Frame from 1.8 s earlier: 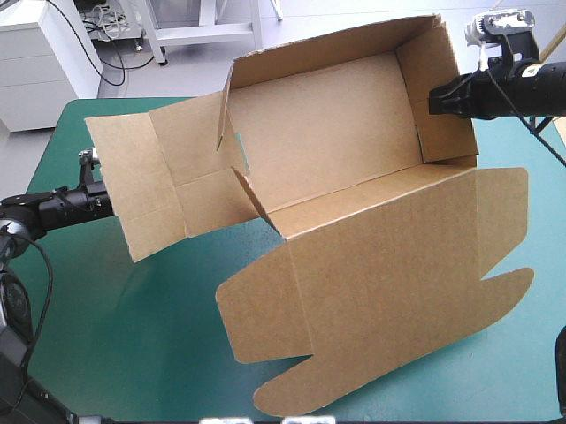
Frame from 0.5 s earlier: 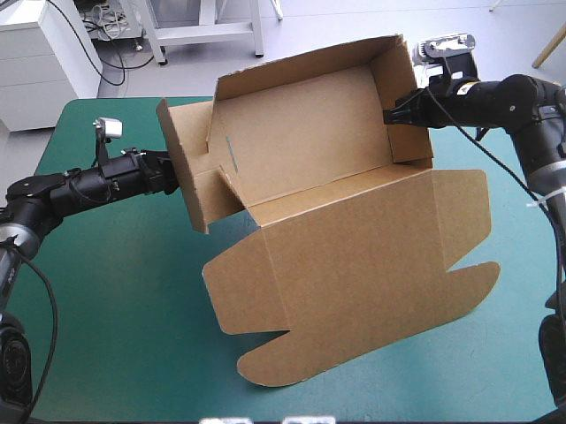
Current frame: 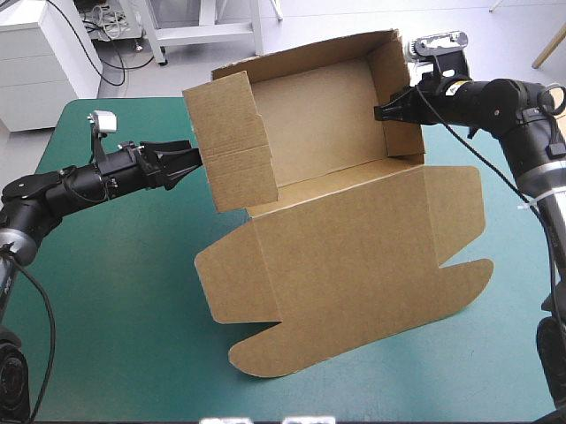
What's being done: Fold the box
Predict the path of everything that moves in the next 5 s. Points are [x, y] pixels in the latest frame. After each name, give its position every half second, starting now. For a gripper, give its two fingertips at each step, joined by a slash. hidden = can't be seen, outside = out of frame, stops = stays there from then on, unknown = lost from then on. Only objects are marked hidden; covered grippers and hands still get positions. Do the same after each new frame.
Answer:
brown cardboard box: [333, 206] [327, 201] [322, 190] [317, 173] [316, 165] [318, 168] [324, 226] [320, 276] [314, 281] stops
left gripper: [205, 154]/[205, 156] [224, 146]/[224, 149] [240, 133]/[240, 137] [248, 111]/[243, 124] [246, 104]/[234, 123] [242, 117]/[233, 121] [244, 149]/[236, 150] [250, 184]/[243, 184] [263, 201]/[220, 190] [253, 181]/[209, 169] [204, 161]/[167, 153]
right gripper: [390, 102]/[400, 102] [381, 99]/[391, 98] [380, 98]/[390, 97] [379, 92]/[389, 91] [381, 90]/[391, 89] [384, 93]/[393, 93] [384, 139]/[393, 139] [378, 183]/[386, 183] [361, 194]/[402, 185] [357, 188]/[402, 178] [375, 168]/[419, 158]

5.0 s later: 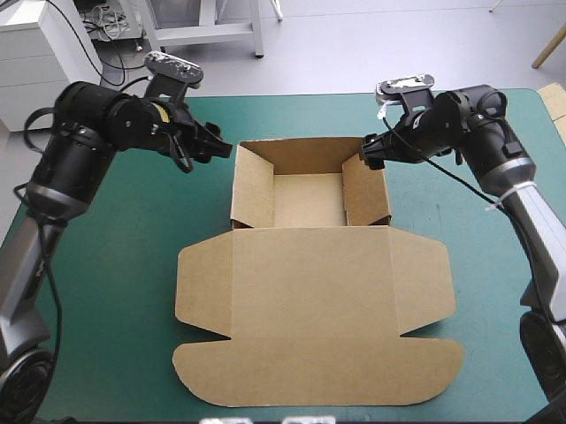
brown cardboard box: [314, 281] [314, 281] [314, 281] [318, 281] [327, 283] [369, 264] [436, 229] [456, 230] [472, 232] [484, 234] [484, 234]
left gripper: [207, 159]/[168, 150] [171, 186]/[159, 184] [167, 247]/[157, 245] [165, 285]/[156, 283] [167, 283]/[158, 281] [168, 282]/[159, 280] [168, 282]/[159, 280] [167, 283]/[159, 281] [167, 284]/[158, 282] [167, 283]/[158, 281] [171, 279]/[162, 277]
right gripper: [375, 168]/[419, 158] [378, 167]/[422, 157] [368, 178]/[412, 168] [365, 186]/[402, 178] [372, 189]/[390, 186] [419, 172]/[428, 170] [497, 137]/[506, 136] [521, 132]/[530, 131] [543, 129]/[551, 128] [530, 130]/[540, 129] [445, 141]/[455, 138]

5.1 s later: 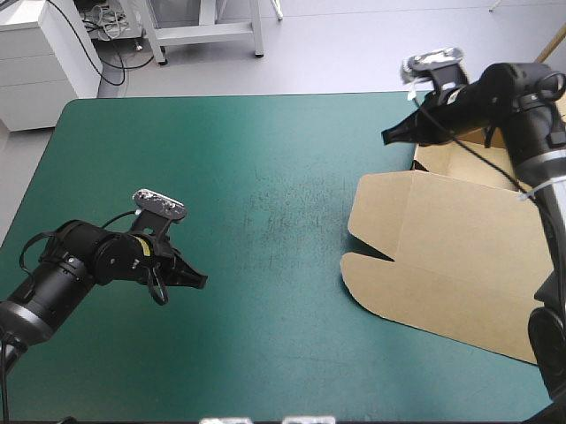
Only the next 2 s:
left gripper: [172, 277]/[163, 276] [171, 279]/[163, 277] [169, 296]/[160, 294] [158, 323]/[147, 322] [160, 337]/[150, 337]
right gripper: [420, 144]/[431, 140] [413, 209]/[424, 206] [433, 280]/[444, 276] [448, 331]/[459, 327] [448, 340]/[459, 336]

